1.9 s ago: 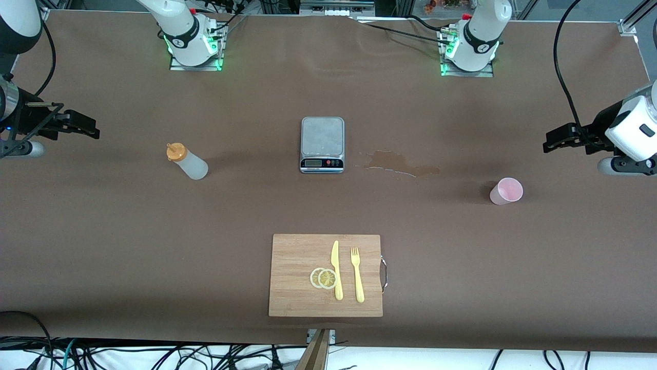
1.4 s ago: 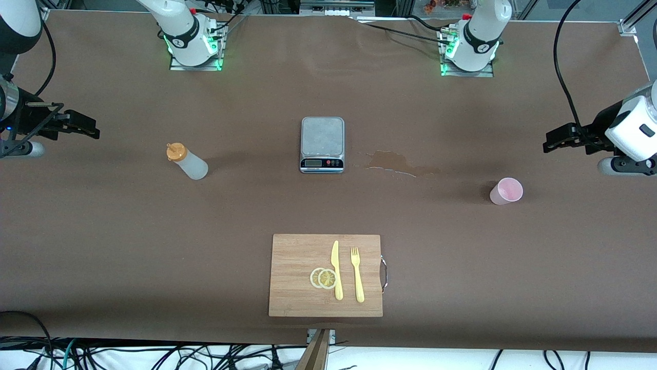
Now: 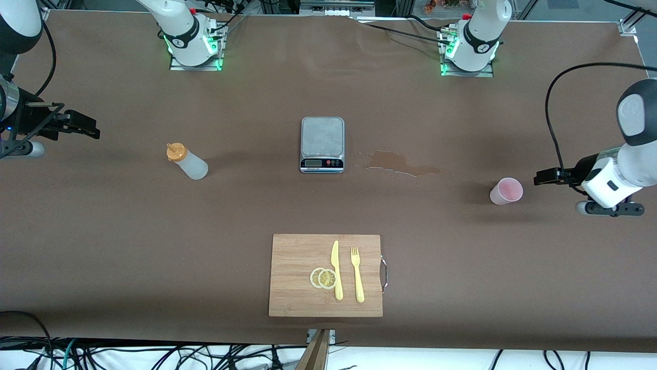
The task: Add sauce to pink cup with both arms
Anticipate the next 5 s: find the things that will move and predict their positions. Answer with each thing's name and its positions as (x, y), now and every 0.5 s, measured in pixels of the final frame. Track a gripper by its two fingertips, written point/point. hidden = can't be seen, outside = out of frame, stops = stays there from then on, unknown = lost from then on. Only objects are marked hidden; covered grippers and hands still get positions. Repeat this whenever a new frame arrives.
pink cup: (506, 191) (506, 191) (506, 191) (506, 191) (506, 191) (505, 187) (487, 185) (428, 163) (369, 141) (330, 129) (324, 131)
robot's left gripper: (536, 181)/(568, 182) (517, 189)/(547, 191) (514, 189)/(542, 192) (513, 190)/(540, 193) (508, 187)/(531, 189) (515, 189)/(518, 189) (499, 188)/(501, 188) (426, 176)/(427, 176) (362, 140)/(363, 140) (336, 124)/(337, 124) (332, 128)/(333, 128)

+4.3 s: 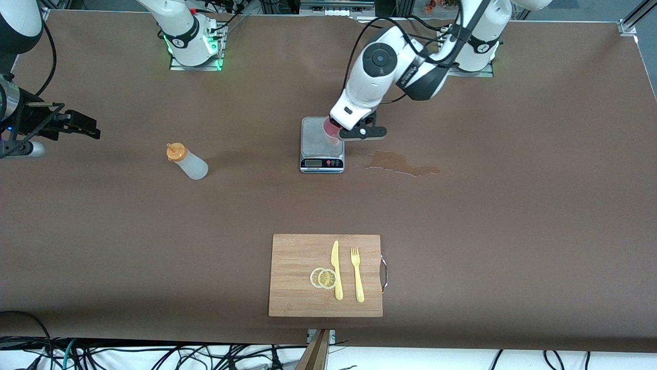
robot's left gripper: (345, 128)/(346, 128) (332, 127)/(333, 127) (333, 130)/(334, 130) (327, 133)/(339, 133) (326, 131)/(356, 129) (394, 159)/(428, 157) (477, 173)/(513, 171) (538, 167)/(574, 166) (542, 158)/(578, 159) stops
robot's right gripper: (58, 137)/(97, 135) (58, 137)/(97, 135) (58, 137)/(97, 135) (58, 137)/(97, 135) (58, 137)/(97, 135) (58, 137)/(97, 135) (58, 137)/(97, 135) (66, 141)/(103, 139) (85, 157)/(114, 138) (102, 169)/(115, 141) (124, 174)/(127, 144)

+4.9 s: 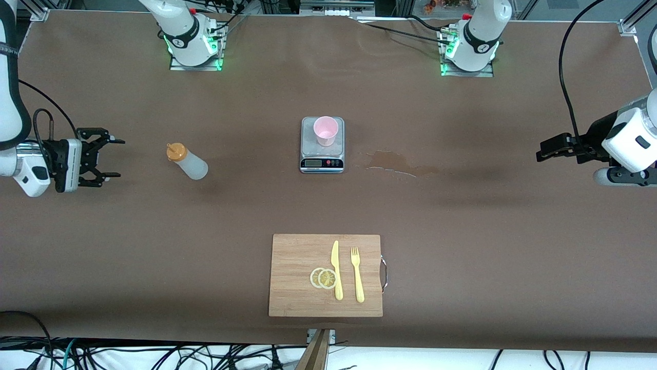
sauce bottle with orange cap: (188, 161) (188, 161) (188, 161) (190, 161) (192, 161) (191, 162) (187, 160) (195, 155) (226, 145) (256, 136) (279, 130)
robot's right gripper: (119, 173)/(124, 143) (151, 178)/(147, 149) (170, 176)/(164, 149) (184, 181)/(181, 157) (196, 173)/(191, 151) (199, 168)/(196, 154) (193, 167)/(189, 155) (197, 161)/(193, 148) (226, 154)/(222, 141) (246, 146)/(245, 134) (267, 135)/(267, 124)

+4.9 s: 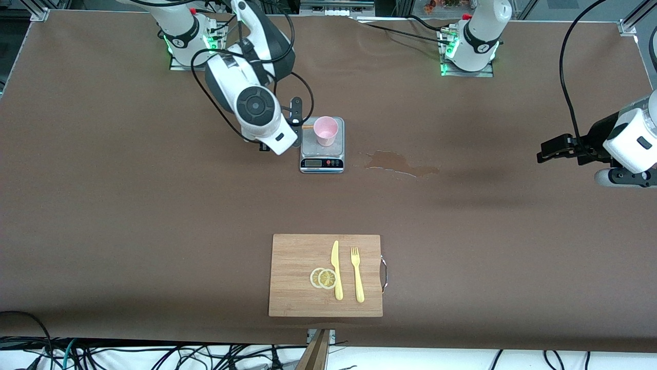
sauce bottle with orange cap: (279, 131) (279, 126) (284, 123) (287, 121) (286, 122) (285, 122) (285, 123) (285, 125) (281, 130) (264, 139) (233, 149)
robot's right gripper: (266, 136)/(266, 124) (270, 133)/(271, 121) (275, 130)/(276, 119) (276, 128)/(278, 117) (276, 128)/(278, 117) (275, 129)/(277, 118) (276, 128)/(277, 118) (273, 132)/(275, 122) (278, 134)/(280, 123) (252, 150)/(252, 138) (224, 158)/(223, 147)

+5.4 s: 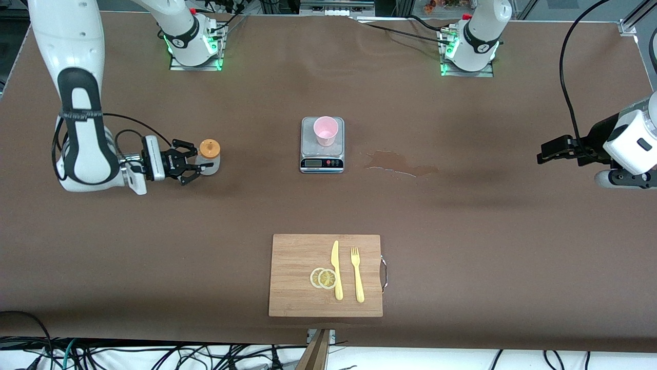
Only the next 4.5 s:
sauce bottle with orange cap: (208, 157) (194, 169) (186, 175) stops
robot's right gripper: (213, 163)/(210, 153) (195, 178)/(193, 168) (188, 186)/(182, 162) (159, 183)/(150, 156) (135, 165)/(122, 135) (125, 152)/(116, 121) (96, 136)/(109, 108) (78, 126)/(111, 112) (71, 123)/(110, 121) (48, 132)/(86, 134)

